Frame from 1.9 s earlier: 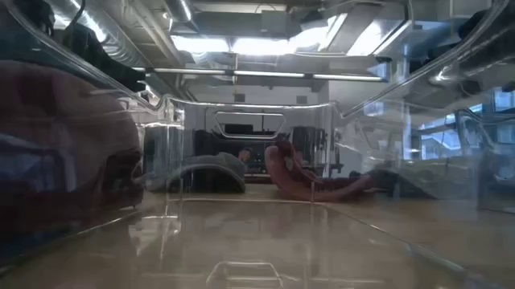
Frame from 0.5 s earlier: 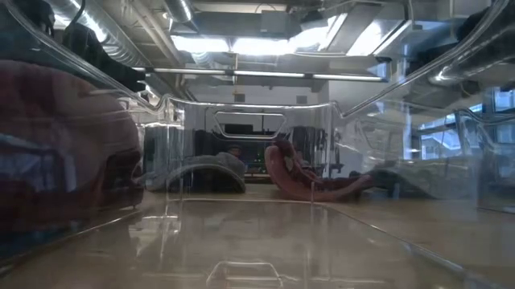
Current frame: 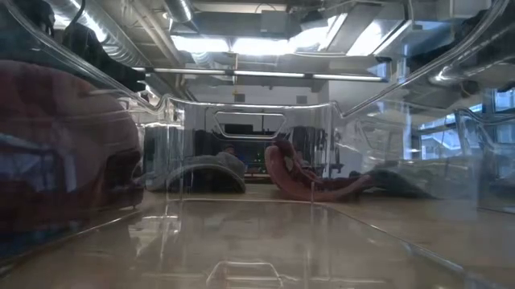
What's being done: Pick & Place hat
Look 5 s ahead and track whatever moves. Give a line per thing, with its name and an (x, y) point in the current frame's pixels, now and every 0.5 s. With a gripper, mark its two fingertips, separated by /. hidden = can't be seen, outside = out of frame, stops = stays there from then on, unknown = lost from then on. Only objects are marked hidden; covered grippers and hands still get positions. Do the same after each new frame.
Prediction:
dark green cap: (418, 177) (418, 177) (418, 177) (418, 177) (418, 177) (418, 177) (409, 138) (404, 80) (436, 33) (486, 84) (499, 132)
robot's right gripper: (407, 57)/(399, 76) (393, 64)/(401, 76) (415, 122)/(429, 117) (427, 159)/(438, 148) (428, 168)/(438, 156) (435, 173)/(439, 167) (423, 136)/(424, 135) (393, 31)/(393, 32) outside outside outside

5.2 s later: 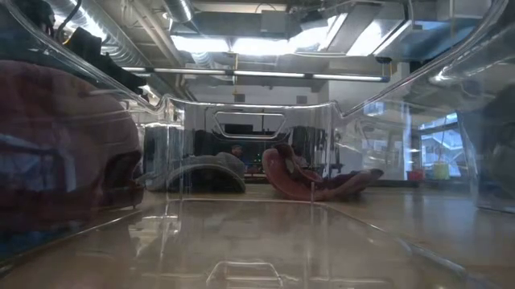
red cap: (316, 177) (316, 177) (316, 177) (316, 177) (316, 177) (313, 177) (297, 148) (283, 97) (278, 44) (274, 2) hidden
robot's left gripper: (143, 91)/(146, 84) (143, 91)/(146, 84) (144, 91)/(146, 83) (144, 91)/(146, 83) (144, 91)/(146, 83) (144, 91)/(146, 83) (144, 45)/(137, 31) (164, 39)/(156, 21) outside outside outside
robot's right gripper: outside outside (363, 4)/(359, 19) (313, 127)/(317, 130) (312, 185)/(316, 182) (313, 194)/(313, 194) (293, 136)/(293, 136) outside outside outside outside

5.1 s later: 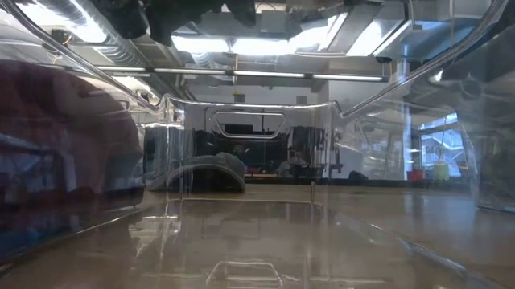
red cap: hidden hidden (266, 9) (272, 13) (261, 17) (257, 20) (261, 25) (262, 29) (254, 31) (241, 39) (235, 40)
robot's right gripper: outside outside outside outside outside outside outside outside outside outside/(266, 6) (313, 12)/(308, 22)

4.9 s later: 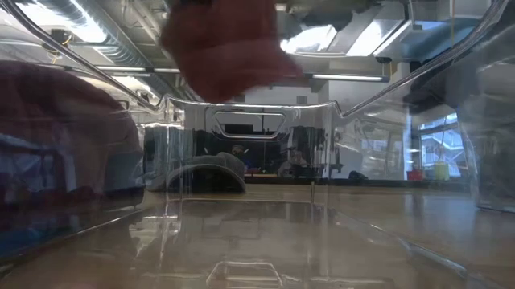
red cap: (229, 45) (259, 18) (216, 55) (211, 58) (240, 100) (240, 111) (244, 112) stops
robot's left gripper: outside outside outside outside outside outside outside (199, 70)/(198, 64) (185, 115)/(188, 113) (182, 131)/(187, 128) (177, 166)/(184, 165)
robot's right gripper: (309, 8)/(305, 17) (326, 40)/(321, 45) (327, 41)/(323, 47) (322, 37)/(319, 44) (323, 38)/(320, 44) (323, 38)/(320, 44) (329, 46)/(325, 52) (309, 46)/(307, 52) (299, 37)/(298, 43) stops

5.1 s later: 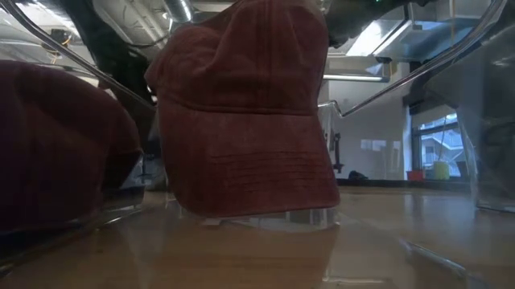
gray cap: (196, 173) (196, 171) hidden hidden (306, 16) (304, 15) (302, 12) hidden hidden hidden hidden
robot's left gripper: (172, 174)/(180, 174) (174, 188)/(176, 189) (199, 136)/(199, 136) (223, 82)/(224, 83) (227, 61)/(227, 61) (227, 57)/(227, 58) (222, 53)/(224, 58) (195, 55)/(199, 55) stops
robot's right gripper: (300, 38)/(298, 43) (300, 38)/(298, 43) (289, 27)/(288, 33) (258, 33)/(259, 39) (250, 52)/(251, 58) (253, 55)/(252, 57) (258, 50)/(258, 52) outside outside outside outside

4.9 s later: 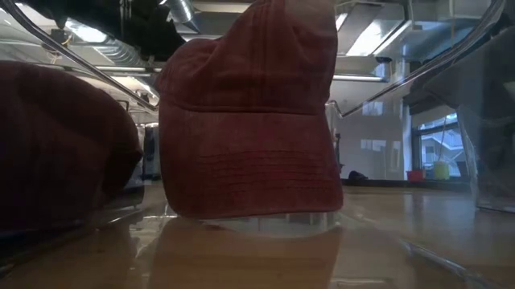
gray cap: hidden (487, 32) (487, 68) (489, 80) (489, 88) (489, 88) (490, 89) (491, 91) stops
robot's left gripper: (197, 59)/(200, 56) (197, 59)/(200, 56) (196, 60)/(200, 57) (196, 59)/(200, 57) (196, 59)/(200, 57) (195, 65)/(198, 63) (160, 68)/(163, 66) (64, 98)/(65, 98) (41, 108)/(41, 108) (38, 116)/(38, 116) (55, 130)/(55, 130)
robot's right gripper: outside outside outside outside outside outside outside/(367, 2) (342, 23)/(330, 40) stops

